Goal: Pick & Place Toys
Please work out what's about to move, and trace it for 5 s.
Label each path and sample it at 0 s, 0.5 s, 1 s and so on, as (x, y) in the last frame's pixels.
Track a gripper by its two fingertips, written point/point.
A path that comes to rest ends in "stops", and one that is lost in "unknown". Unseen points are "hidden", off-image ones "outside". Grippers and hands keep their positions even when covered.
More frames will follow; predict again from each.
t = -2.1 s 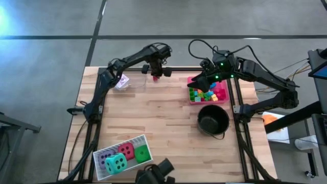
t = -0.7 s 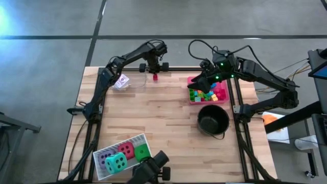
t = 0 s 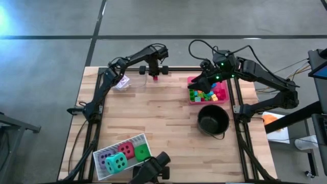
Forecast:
robot's left gripper: (154, 78)/(154, 78) (154, 77)/(154, 77) (159, 77)/(159, 77) (159, 75)/(159, 75) (155, 77)/(155, 77) (154, 77)/(154, 77) (153, 80)/(153, 80) (158, 86)/(158, 86) (159, 81)/(159, 81) (157, 85)/(157, 85) (159, 89)/(159, 89)
robot's right gripper: (188, 88)/(191, 82) (189, 87)/(192, 82) (190, 87)/(193, 82) (190, 87)/(193, 82) (189, 86)/(192, 81) (190, 84)/(193, 80) (192, 80)/(194, 76) stops

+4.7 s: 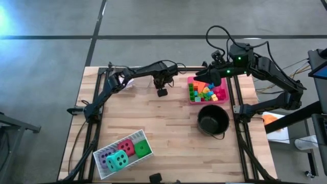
red toy block: hidden hidden hidden hidden hidden (160, 81) (160, 81) (160, 84) (159, 87) hidden (163, 99)
robot's left gripper: (158, 88)/(158, 88) (158, 84)/(158, 84) (148, 77)/(148, 77) (158, 80)/(158, 80) (160, 79)/(160, 79) (161, 79)/(161, 79) (162, 79)/(162, 79) (161, 82)/(161, 82) (161, 93)/(161, 93) (165, 101)/(165, 102) (163, 96)/(168, 102)

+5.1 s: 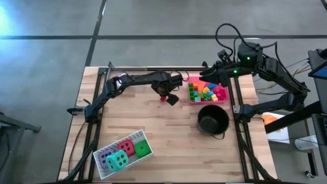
red toy block: (163, 99) (163, 100) (163, 99) hidden hidden (176, 63) (178, 67) (178, 67) (179, 68) (189, 62) (202, 52)
robot's left gripper: (163, 95)/(169, 101) (161, 99)/(167, 104) (163, 99)/(166, 102) (166, 98)/(169, 101) (170, 72)/(173, 73) (178, 65)/(177, 66) (180, 70)/(179, 71) (180, 71)/(179, 72) (181, 73)/(180, 74) (179, 73)/(177, 75) (146, 71)/(153, 75)
robot's right gripper: (200, 79)/(200, 75) (200, 80)/(200, 76) (200, 80)/(200, 76) (196, 81)/(196, 73) (193, 79)/(194, 63) (183, 76)/(187, 60) (176, 80)/(180, 62) (172, 78)/(177, 61) (174, 72)/(175, 66) (181, 66)/(183, 60) (202, 62)/(205, 60)

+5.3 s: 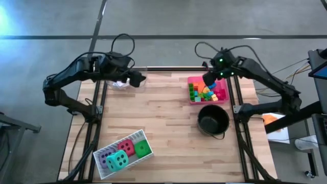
robot's left gripper: (136, 73)/(146, 77) (132, 75)/(143, 78) (128, 77)/(140, 79) (128, 77)/(140, 79) (128, 77)/(140, 79) (128, 77)/(140, 79) (129, 76)/(140, 80) (133, 79)/(136, 81) (138, 83)/(138, 83) (143, 93)/(143, 93) (132, 101)/(132, 101)
robot's right gripper: (204, 76)/(207, 74) (203, 88)/(206, 87) (202, 91)/(205, 89) (203, 94)/(206, 93) (202, 94)/(205, 92) (199, 94)/(207, 91) (199, 91)/(208, 88) (203, 88)/(207, 86) (208, 87)/(208, 87) (210, 86)/(210, 86) (211, 85)/(211, 85)

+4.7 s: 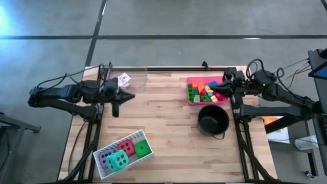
robot's left gripper: (136, 95)/(136, 95) (130, 103)/(130, 104) (132, 110)/(132, 110) stops
robot's right gripper: (210, 89)/(210, 88) (211, 85)/(211, 85) (211, 85)/(211, 85) (212, 85)/(212, 85) (218, 85)/(218, 84) (225, 90)/(225, 90) (222, 95)/(222, 95) (212, 101)/(212, 101) (207, 105)/(207, 105) stops

